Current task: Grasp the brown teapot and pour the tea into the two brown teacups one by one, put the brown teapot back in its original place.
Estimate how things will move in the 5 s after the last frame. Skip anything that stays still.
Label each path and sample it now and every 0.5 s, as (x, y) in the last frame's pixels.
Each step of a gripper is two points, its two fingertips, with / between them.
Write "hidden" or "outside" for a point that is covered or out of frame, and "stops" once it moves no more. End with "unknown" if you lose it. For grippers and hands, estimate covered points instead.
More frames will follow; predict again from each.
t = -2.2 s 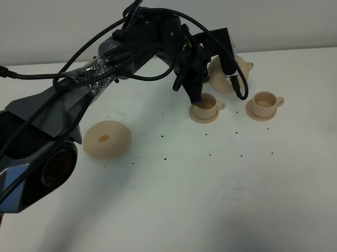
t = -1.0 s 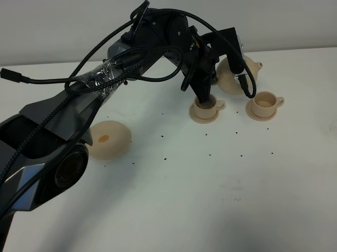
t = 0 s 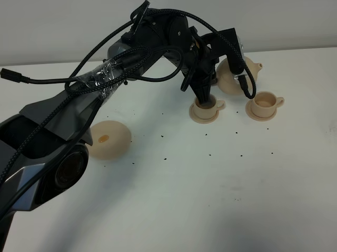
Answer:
black robot gripper: (215, 83)/(214, 78) (215, 83)/(214, 79) (215, 82)/(214, 78) (212, 80)/(211, 75) (211, 77)/(211, 73) (211, 75)/(212, 70) (213, 76)/(214, 71) (219, 76)/(220, 72) (221, 74)/(223, 70) (222, 72)/(223, 68) (225, 71)/(227, 67)

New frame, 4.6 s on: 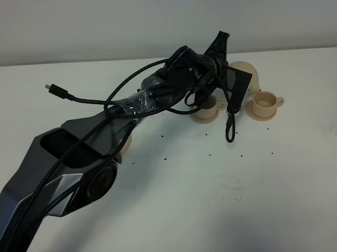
brown teapot: (240, 79) (244, 76) (246, 74) (247, 73) (248, 72) (250, 71) stops
black robot gripper: (223, 74)/(224, 69) (226, 70)/(228, 66) (229, 67)/(231, 63) (230, 65)/(233, 60) (232, 63)/(234, 59) (234, 62)/(237, 58) (236, 62)/(239, 58) stops

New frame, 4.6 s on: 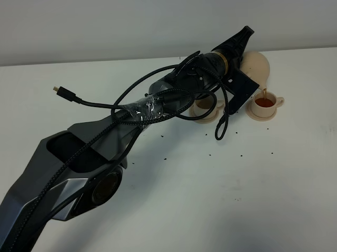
brown teapot: (251, 70) (251, 69) (252, 68) (253, 68) (253, 68) (253, 68) (252, 70) (248, 69) (242, 61) (243, 75) (239, 105)
black robot gripper: (235, 60)/(239, 57) (236, 60)/(239, 56) (237, 59)/(240, 55) (237, 58)/(241, 55) (237, 58)/(241, 55) (237, 59)/(240, 55) (236, 62)/(239, 58) (231, 63)/(233, 58) (222, 62)/(222, 57) (221, 83)/(220, 78) (217, 118)/(214, 114)

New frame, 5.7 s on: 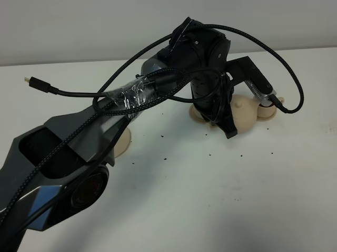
brown teapot: (239, 113) (237, 116) (236, 117) (213, 87) (177, 73) (156, 76) (144, 80) (150, 72) (158, 75) (166, 78) (173, 78)
black robot gripper: (219, 127)/(215, 123) (218, 129)/(214, 125) (216, 129)/(213, 125) (194, 102)/(190, 99) (159, 88)/(155, 85) (136, 90)/(133, 86) (124, 89)/(122, 85) (128, 72)/(128, 68) (138, 72)/(138, 67) (147, 72)/(149, 67) (154, 71)/(156, 66)

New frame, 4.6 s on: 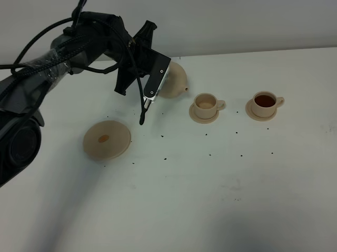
brown teapot: (168, 79) (174, 78) (180, 77) (182, 75) (181, 73) (183, 74) (186, 75) (189, 74) (190, 73) stops
black robot gripper: (149, 72)/(151, 67) (156, 70)/(158, 66) (163, 68)/(165, 64) (165, 66)/(168, 62) (165, 63)/(168, 59) (168, 63)/(170, 60) (171, 64)/(174, 60) (175, 63)/(178, 59) (177, 62)/(180, 59) (178, 62)/(182, 58) (180, 61)/(183, 58)

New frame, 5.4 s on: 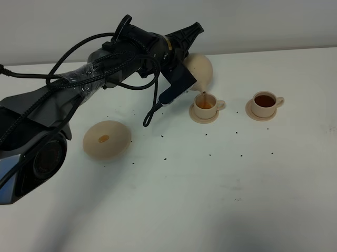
black robot gripper: (181, 60)/(185, 57) (182, 58)/(185, 55) (185, 59)/(189, 55) (186, 59)/(189, 55) (186, 59)/(189, 55) (185, 59)/(189, 55) (185, 58)/(189, 55) (186, 59)/(190, 56) (188, 61)/(192, 57) stops

